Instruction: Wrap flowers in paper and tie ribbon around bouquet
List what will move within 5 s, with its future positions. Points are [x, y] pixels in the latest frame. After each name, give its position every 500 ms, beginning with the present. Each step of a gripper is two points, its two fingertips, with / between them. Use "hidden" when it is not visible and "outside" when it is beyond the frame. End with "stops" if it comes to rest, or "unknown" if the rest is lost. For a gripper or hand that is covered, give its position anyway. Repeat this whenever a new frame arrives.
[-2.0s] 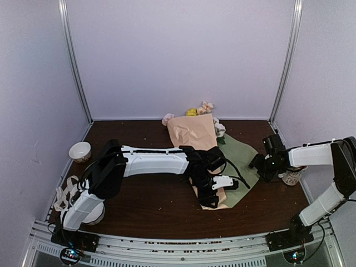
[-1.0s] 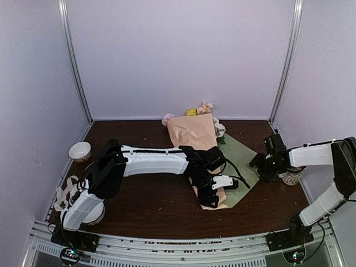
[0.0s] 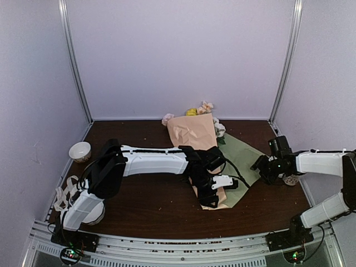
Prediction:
flower bouquet in peach paper: [212, 156] [212, 156] [211, 155] [207, 152] [200, 149] [200, 150] [200, 150] [200, 150] [200, 150] stops
robot's left gripper: [214, 196]/[215, 207] [214, 196]/[215, 207] [214, 196]/[215, 207] [214, 196]/[215, 207] [214, 196]/[215, 207] [214, 196]/[215, 208] [216, 183]/[217, 198] [180, 148]/[184, 150] [177, 158]/[182, 159] [179, 159]/[184, 160] [175, 159]/[183, 161]
robot's right gripper: [251, 167]/[260, 177] [250, 168]/[260, 180] [251, 169]/[258, 176] [249, 163]/[249, 163] [211, 143]/[211, 143] [199, 157]/[199, 157] [201, 165]/[201, 165] [201, 165]/[201, 165] [199, 161]/[199, 161] [186, 149]/[186, 149] [184, 159]/[184, 159]

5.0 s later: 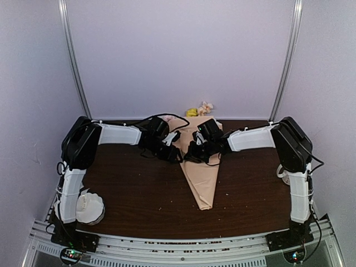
robot's left gripper: [174, 159]/[182, 161] [177, 142]/[187, 145] [180, 141]/[180, 141] [173, 147]/[173, 147] [172, 149]/[172, 149] [172, 149]/[172, 149] [172, 149]/[172, 149] [172, 149]/[172, 149] [172, 149]/[172, 149] [161, 141]/[169, 143] [115, 134]/[127, 134]
robot's right gripper: [184, 158]/[184, 158] [184, 159]/[184, 159] [184, 159]/[184, 159] [186, 166]/[191, 167] [192, 192]/[197, 191] [204, 218]/[208, 216] [206, 188]/[221, 189] [203, 167]/[212, 173] [203, 167]/[204, 168] [203, 168]/[204, 168] [206, 169]/[206, 169]

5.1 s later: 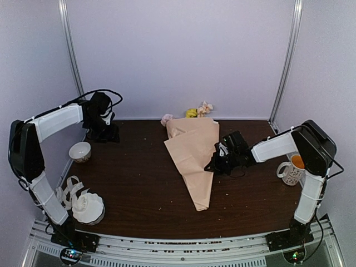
white printed ribbon: [69, 194] [69, 194] [69, 194] [69, 194] [78, 189] [122, 176] [141, 187] [147, 198] [153, 197] [150, 198] [147, 197]
robot's left gripper: [108, 142]/[120, 141] [79, 168]/[92, 166] [75, 185]/[88, 182] [81, 185]/[84, 185] [87, 159]/[87, 159] [139, 106]/[140, 106] [163, 186]/[163, 186] [200, 203]/[200, 204] [213, 198]/[209, 213] [173, 147]/[181, 153] [166, 162]/[178, 160]
robot's right gripper: [206, 169]/[206, 169] [205, 169]/[206, 170] [205, 169]/[205, 169] [205, 169]/[205, 170] [205, 169]/[205, 170] [206, 170]/[206, 170] [207, 169]/[207, 169] [206, 166]/[207, 167] [205, 162]/[206, 163] stops

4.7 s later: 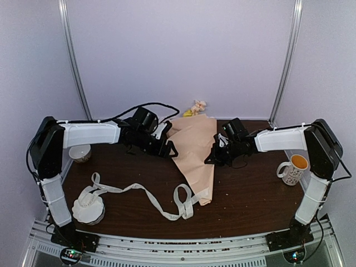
flower bouquet in peach paper: [192, 146] [192, 146] [193, 145] [193, 147] [194, 148] [195, 148] [195, 148] [195, 148] [195, 148] [197, 144] [198, 142]
robot's left gripper: [165, 153]/[177, 155] [169, 168]/[179, 163] [179, 168]/[187, 161] [187, 167]/[187, 167] [187, 167]/[187, 167] [187, 168]/[187, 167] [187, 168]/[187, 168] [187, 168]/[187, 168] [187, 168]/[187, 168] [189, 161]/[189, 160] [188, 154]/[188, 154]
robot's right gripper: [205, 162]/[206, 162] [205, 161]/[205, 161] [203, 161]/[204, 161] [204, 162]/[206, 163] [206, 166]/[216, 166] [191, 206]/[200, 202] [196, 192]/[207, 185] [199, 202]/[205, 196] [203, 206]/[203, 206] [212, 226]/[212, 226] [236, 193]/[236, 193]

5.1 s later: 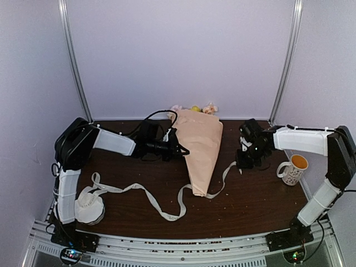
flower bouquet in peach paper: [198, 141] [197, 144] [196, 148] stops
white printed ribbon: [156, 198] [160, 184] [163, 167] [161, 167] [156, 170] [155, 171] [155, 171] [154, 171] [154, 169] [172, 167] [190, 165]
robot's left gripper: [188, 153]/[188, 153] [185, 158]/[185, 157] [185, 163]/[185, 163] [185, 166]/[185, 166] [177, 168]/[184, 165] [130, 163]/[138, 162] [110, 176]/[124, 178] [111, 178]/[117, 180] [143, 158]/[143, 158] [196, 153]/[196, 153] [190, 147]/[190, 147]
robot's right gripper: [239, 166]/[239, 166] [256, 81]/[256, 81] [228, 64]/[228, 64] [194, 145]/[194, 145] [197, 166]/[197, 166] [196, 166]/[196, 166] [197, 167]/[197, 167] [196, 167]/[196, 167] [195, 166]/[195, 166] [187, 158]/[187, 158] [187, 156]/[190, 157]

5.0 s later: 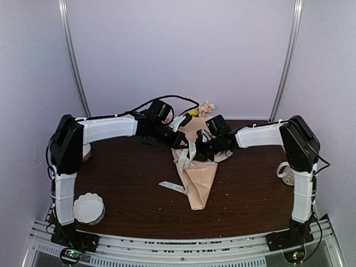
white printed ribbon: [190, 165] [191, 167] [188, 171] [188, 172] [187, 173] [187, 173] [192, 172] [196, 164] [198, 162] stops
robot's left gripper: [189, 146]/[190, 147] [191, 152]/[191, 152] [190, 159]/[190, 159] [189, 158]/[189, 158] [189, 160]/[189, 160] [186, 163]/[186, 163] [188, 165]/[188, 165] [189, 158]/[189, 158] [183, 165]/[183, 165] [180, 163]/[184, 164] [178, 158]/[183, 160]
robot's right gripper: [187, 156]/[189, 157] [196, 144]/[201, 148] [192, 161]/[197, 162] [187, 179]/[193, 178] [185, 186]/[190, 185] [182, 183]/[182, 183] [200, 167]/[200, 167] [204, 145]/[205, 145] [213, 141]/[216, 140] [210, 145]/[217, 145] [213, 142]/[221, 141]

